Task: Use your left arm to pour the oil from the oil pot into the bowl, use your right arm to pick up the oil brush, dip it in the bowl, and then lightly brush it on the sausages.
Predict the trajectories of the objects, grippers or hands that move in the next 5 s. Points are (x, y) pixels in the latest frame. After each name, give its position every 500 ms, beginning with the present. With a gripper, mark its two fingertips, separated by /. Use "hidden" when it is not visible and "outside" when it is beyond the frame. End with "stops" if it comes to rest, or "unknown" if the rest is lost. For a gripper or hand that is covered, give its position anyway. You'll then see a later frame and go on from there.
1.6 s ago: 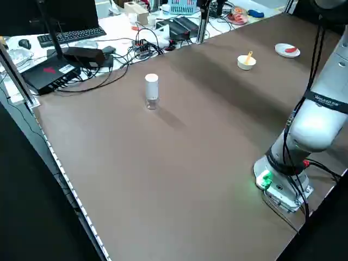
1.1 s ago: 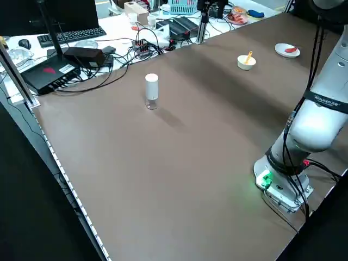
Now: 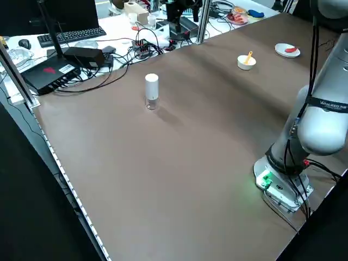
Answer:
left gripper: (178, 32)/(196, 22) (170, 38)/(187, 31) (162, 45)/(178, 40) (155, 51)/(170, 49) (151, 57)/(166, 59) (149, 63)/(165, 68) (150, 71)/(165, 77) (150, 75)/(165, 82) (150, 77)/(165, 85) (149, 80)/(164, 87) (148, 81)/(163, 89)

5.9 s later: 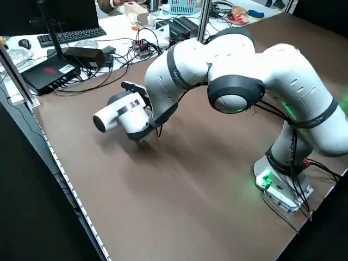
white and clear oil bottle: hidden hidden hidden hidden hidden hidden hidden (172, 81) (187, 68) (202, 55) (220, 52)
left gripper: (147, 84)/(162, 91) (147, 86)/(159, 91) (148, 85)/(159, 90) (150, 85)/(161, 90) (152, 84)/(163, 89) (156, 82)/(167, 87) (159, 80)/(171, 85) (167, 75)/(178, 79) (183, 62)/(194, 67) (198, 50)/(209, 54) (217, 48)/(227, 52)

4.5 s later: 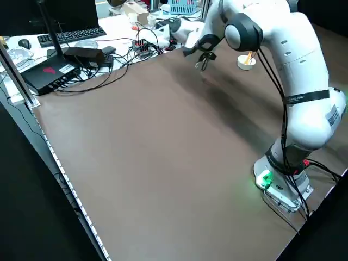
white and clear oil bottle: (203, 54) (221, 52) (237, 51) (238, 53) (239, 55) (236, 54) (236, 54) (236, 54) (233, 53) (223, 53) (207, 54)
left gripper: (200, 49)/(210, 53) (218, 47)/(228, 52) (235, 46)/(244, 52) (236, 48)/(245, 54) (237, 49)/(245, 56) (235, 48)/(242, 56) (235, 47)/(242, 56) (235, 47)/(242, 55) (231, 47)/(239, 54) (220, 47)/(229, 53) (203, 48)/(213, 54)

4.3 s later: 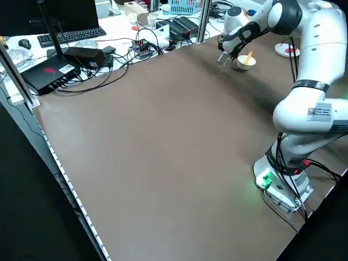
white and clear oil bottle: (228, 53) (212, 53) (196, 54) (181, 55) hidden hidden hidden hidden hidden hidden hidden
orange-handled oil brush: (248, 58) hidden hidden hidden hidden hidden hidden hidden (248, 58) (255, 54) (268, 46)
left gripper: (226, 47)/(234, 53) (209, 48)/(218, 53) (192, 49)/(202, 54) (175, 50)/(187, 54) (167, 56)/(178, 60) (159, 62)/(170, 66) (151, 68)/(163, 73) (150, 77)/(161, 82) (148, 83)/(159, 88) (147, 86)/(158, 90) (147, 86)/(158, 91)
right gripper: outside outside outside outside outside outside (254, 44)/(259, 47) (250, 48)/(256, 51) (249, 51)/(253, 53) (255, 47)/(258, 48) (267, 38)/(270, 39)

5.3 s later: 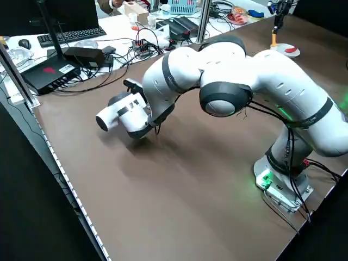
orange-handled oil brush: (274, 42) (279, 43) (284, 44) (289, 45) (295, 44) hidden hidden hidden hidden (287, 46) (290, 45)
red sausage: (291, 50) (292, 50) (292, 50) (294, 50) (297, 50) hidden (296, 51) (297, 52) (299, 52) stops
left gripper: (147, 86)/(158, 91) (146, 85)/(159, 91) (145, 85)/(160, 92) (145, 84)/(161, 91) (144, 81)/(160, 89) (144, 67)/(160, 74) (157, 50)/(172, 56) (168, 44)/(183, 47) (177, 42)/(194, 41) (187, 39)/(205, 35) (186, 39)/(204, 35)
right gripper: (273, 33)/(276, 34) (278, 35)/(281, 36) (283, 36)/(286, 37) (289, 37)/(291, 38) (294, 36)/(297, 37) (294, 35)/(297, 36) (290, 35)/(292, 36) (287, 36)/(290, 37) (286, 37)/(289, 38) (284, 39)/(287, 40) (287, 38)/(290, 39)

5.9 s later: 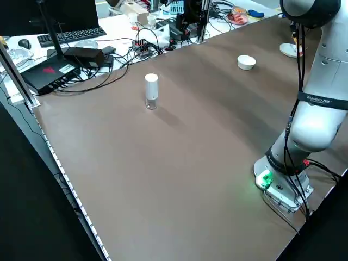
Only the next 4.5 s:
orange-handled oil brush: (297, 44) (297, 44) (297, 44) (295, 44) (286, 45) (277, 45) (266, 48) (255, 51) (248, 54) (248, 57)
left gripper: (184, 39)/(201, 36) (184, 37)/(200, 34) (183, 35)/(199, 31) (184, 32)/(199, 28) (186, 26)/(201, 22) (189, 19)/(203, 16) (194, 18)/(209, 15) (200, 18)/(215, 15) (204, 19)/(218, 15) (203, 21)/(218, 17)
right gripper: (293, 37)/(296, 37) (293, 37)/(295, 37) (292, 36)/(295, 36) (290, 36)/(293, 36) (283, 36)/(285, 37) (275, 37)/(278, 37) (266, 40)/(268, 40) (256, 43)/(259, 44) (250, 46)/(253, 47) (249, 48)/(254, 50)

